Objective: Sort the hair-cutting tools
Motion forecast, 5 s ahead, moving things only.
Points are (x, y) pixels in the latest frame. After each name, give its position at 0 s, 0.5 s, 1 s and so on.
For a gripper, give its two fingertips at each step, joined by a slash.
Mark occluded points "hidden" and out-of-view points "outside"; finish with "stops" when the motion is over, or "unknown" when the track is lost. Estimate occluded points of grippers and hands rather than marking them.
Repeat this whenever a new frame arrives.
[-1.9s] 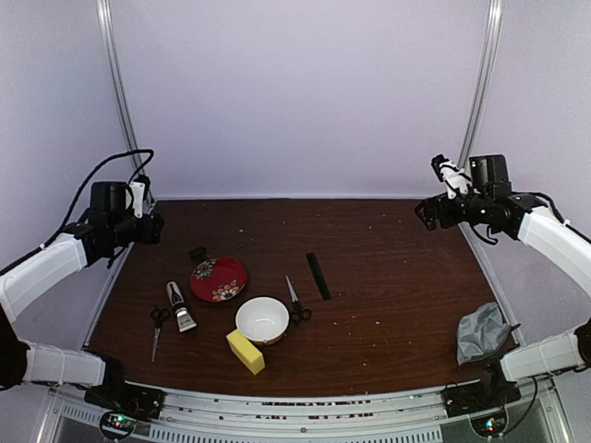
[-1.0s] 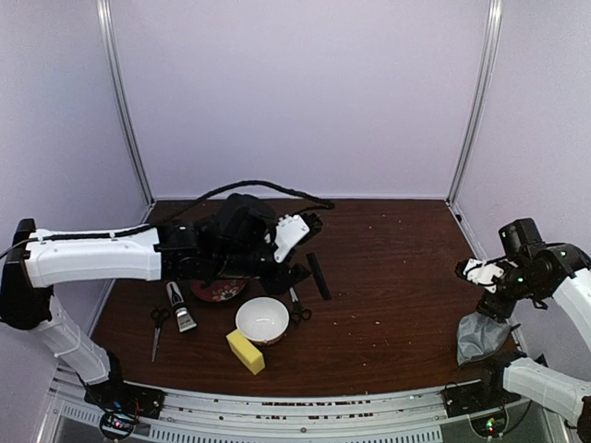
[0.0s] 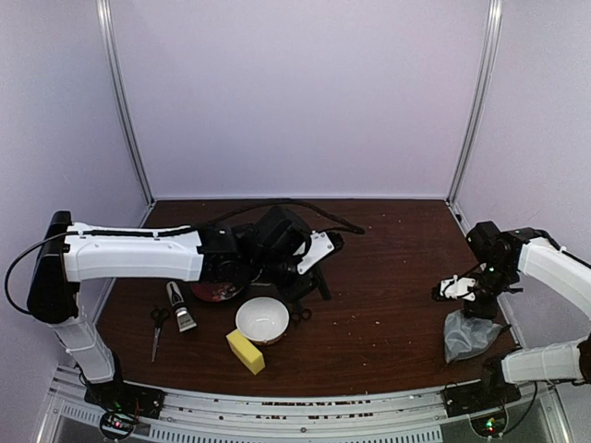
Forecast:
grey zippered pouch: (471, 336) (403, 293) (394, 290) stops
silver and black hair clipper: (181, 307) (181, 307) (181, 307) (181, 307) (181, 307) (181, 307) (182, 307) (178, 307) (199, 283) (226, 270) (265, 280)
robot's left gripper: (305, 263)/(317, 284) (297, 267)/(309, 288) (291, 279)/(303, 298) (261, 253)/(285, 274) (165, 267)/(196, 269) (166, 296)/(192, 292) (174, 309)/(195, 306) (168, 307)/(182, 305) (171, 262)/(185, 264) (237, 266)/(246, 277) (274, 279)/(281, 293)
robot's right gripper: (467, 315)/(467, 314) (404, 274)/(404, 274) (400, 266)/(408, 251) (408, 307)/(413, 289) (394, 306)/(399, 286) (394, 307)/(399, 286) (398, 304)/(402, 283) (398, 304)/(403, 284) (395, 298)/(401, 278) (420, 295)/(430, 273) (422, 316)/(426, 290)

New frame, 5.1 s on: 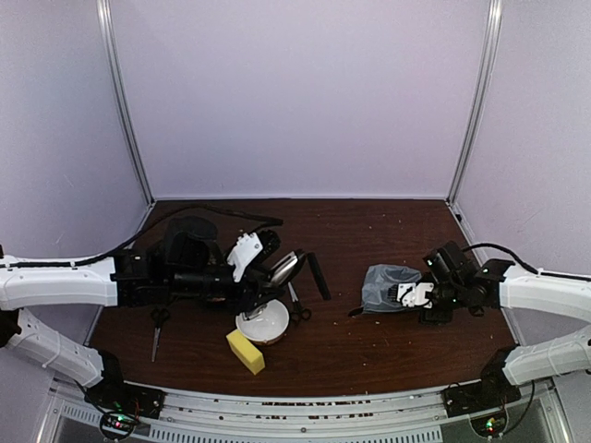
grey zippered pouch: (394, 290) (393, 290) (392, 292) (383, 287) (381, 303) (379, 312) hidden hidden (371, 326) (365, 328) (362, 328)
silver and black hair clipper: (273, 282) (269, 278) (265, 274) (292, 305) (331, 331) (393, 341) (412, 344) (408, 345) (377, 352) (369, 342) hidden
robot's left gripper: (275, 277)/(282, 291) (271, 267)/(280, 280) (266, 268)/(275, 281) (290, 296)/(295, 315) (321, 329)/(321, 351) (392, 329)/(388, 352) (416, 337)/(409, 358) (413, 329)/(410, 349) (380, 339)/(378, 356) (369, 331)/(370, 348) (366, 329)/(369, 344)
robot's right gripper: (420, 314)/(423, 287) (411, 315)/(411, 290) (409, 293)/(409, 290) (401, 274)/(401, 274) (389, 297)/(389, 296) (379, 313)/(379, 312) (381, 323)/(381, 323) (381, 327)/(381, 327) (382, 327)/(382, 326) (379, 328)/(379, 328) (377, 326)/(376, 320)

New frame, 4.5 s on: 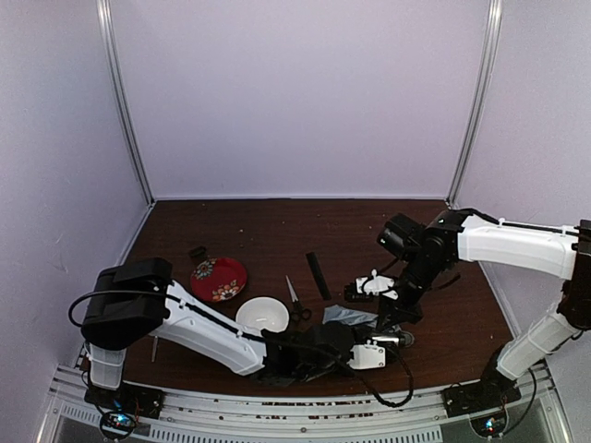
grey zippered pouch: (365, 328) (362, 328) (360, 328) (358, 329) (358, 329) (354, 328) (348, 328) (345, 326) (344, 325) hidden hidden
robot's left gripper: (368, 330)/(369, 347) (365, 329)/(368, 344) (368, 328)/(372, 348) (380, 336)/(380, 361) (389, 345)/(386, 362) (386, 342)/(383, 357) (374, 342)/(373, 356) (374, 339)/(373, 352) (366, 335)/(366, 339) (379, 330)/(378, 346) (372, 337)/(370, 354)
robot's right gripper: (379, 328)/(379, 327) (377, 327)/(377, 319) (395, 324)/(397, 312) (403, 332)/(406, 319) (403, 331)/(406, 318) (403, 338)/(404, 329) (402, 336)/(402, 335) (392, 336)/(393, 327) (391, 334)/(391, 334) stops

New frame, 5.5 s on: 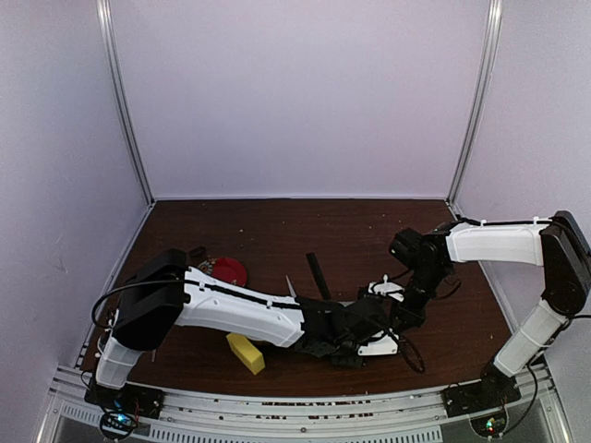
grey zippered pouch: (344, 322) hidden hidden (344, 321) (343, 321) (343, 320) (344, 317) (354, 304) (366, 312) (378, 296) (381, 291)
robot's left gripper: (364, 335)/(363, 350) (353, 329)/(353, 344) (347, 319)/(350, 333) (342, 315)/(347, 335) (320, 276)/(336, 293) (295, 311)/(310, 315) (296, 321)/(305, 324) (292, 286)/(292, 286) (309, 299)/(309, 299) (327, 288)/(328, 288) (315, 276)/(323, 278)
robot's right gripper: (390, 334)/(390, 334) (389, 334)/(389, 334) (388, 331)/(388, 330) (389, 329)/(390, 329) (397, 325)/(397, 325) (397, 325)/(397, 325) (398, 326)/(398, 326) (413, 294)/(413, 294) (425, 309)/(425, 309) (432, 289)/(432, 289) (429, 278)/(434, 276)

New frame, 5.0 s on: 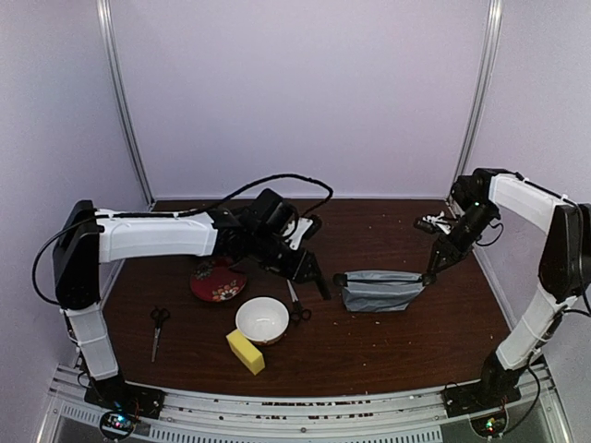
black-handled scissors: (297, 303) (297, 303) (297, 303) (297, 303) (297, 303) (296, 302) (296, 299) (301, 288) (311, 265) (314, 258) (314, 261)
robot's left gripper: (309, 273)/(319, 276) (219, 190)/(255, 205) (175, 202)/(213, 214) (157, 197)/(194, 207) (158, 198)/(194, 210) (161, 199)/(197, 212) (168, 204)/(202, 218) (177, 207)/(210, 221) (234, 240)/(254, 240) (300, 254)/(309, 250) (311, 251)/(315, 248)
robot's right gripper: (430, 273)/(436, 270) (389, 264)/(391, 255) (317, 287)/(319, 278) (302, 305)/(305, 296) (309, 314)/(312, 306) (307, 313)/(310, 305) (307, 306)/(307, 305) (310, 283)/(310, 282) (323, 272)/(323, 271) (326, 263)/(326, 262) (325, 268)/(325, 267)

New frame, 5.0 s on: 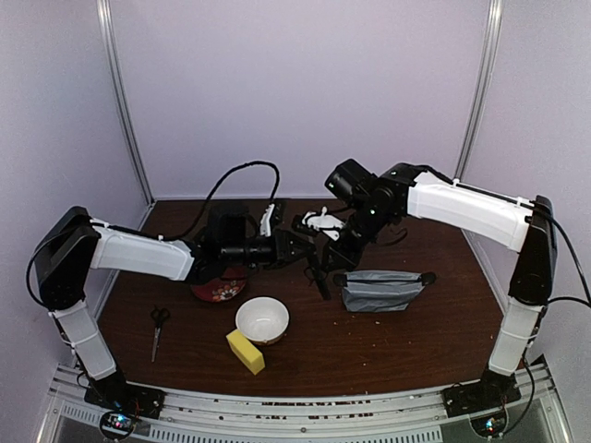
grey zippered pouch: (381, 291) (381, 291) (381, 291) (381, 291) (382, 291) (382, 293) (377, 298) (371, 303) stops
black-handled scissors: (314, 261) (317, 260) (343, 249) (380, 247) (382, 264) (379, 275) hidden hidden hidden hidden hidden
robot's left gripper: (311, 251)/(314, 249) (317, 249)/(317, 249) (355, 249)/(355, 249) (382, 257)/(383, 258) (388, 261)/(388, 262) (382, 279)/(382, 279) (366, 291)/(366, 291) (359, 299)/(361, 305) (352, 287)/(357, 299) (308, 257)/(321, 270) (209, 234)/(228, 241)
robot's right gripper: (325, 268)/(325, 268) (328, 269)/(332, 262) (415, 254)/(426, 246) (415, 277)/(426, 270) (418, 276)/(429, 270) (423, 279)/(425, 278) (415, 278)/(415, 278) (411, 279)/(411, 279) (411, 279)/(412, 279) (411, 280)/(416, 278) (408, 243)/(415, 234)

